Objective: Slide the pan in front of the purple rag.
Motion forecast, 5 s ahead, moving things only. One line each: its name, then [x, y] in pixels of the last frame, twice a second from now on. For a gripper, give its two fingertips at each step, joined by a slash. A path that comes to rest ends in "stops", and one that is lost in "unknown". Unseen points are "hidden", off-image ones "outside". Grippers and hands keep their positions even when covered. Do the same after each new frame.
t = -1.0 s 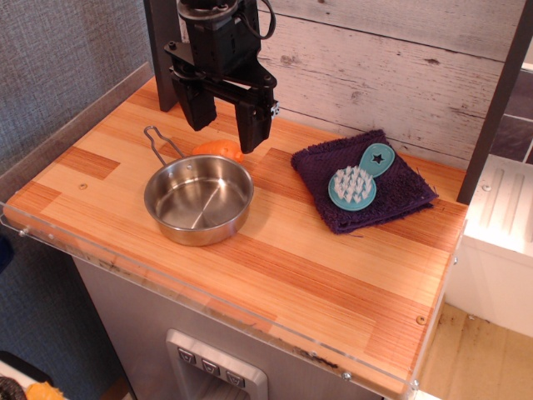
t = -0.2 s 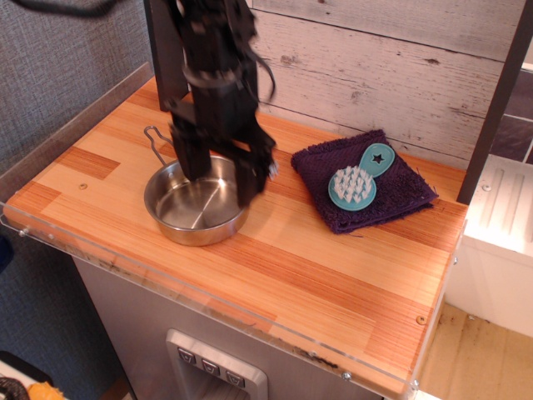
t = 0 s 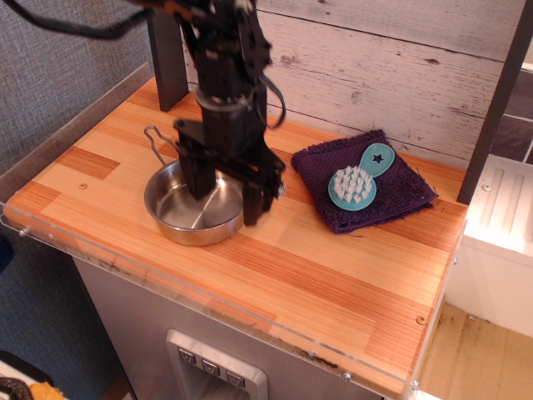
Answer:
small steel pan with wire handle: [198, 197] [199, 197] [199, 198] [200, 193] [202, 175] [262, 230] [286, 277] [304, 281] [322, 285] [326, 287] [326, 287]
black robot gripper: [202, 195]/[251, 223] [215, 216]/[253, 245] [220, 223]/[243, 251] [232, 213]/[246, 230] [242, 186]/[254, 201] [311, 242]/[328, 257] [336, 308]/[353, 323] [353, 313]/[371, 328] [369, 318]/[390, 333] [345, 293]/[404, 315] [270, 174]/[332, 200]

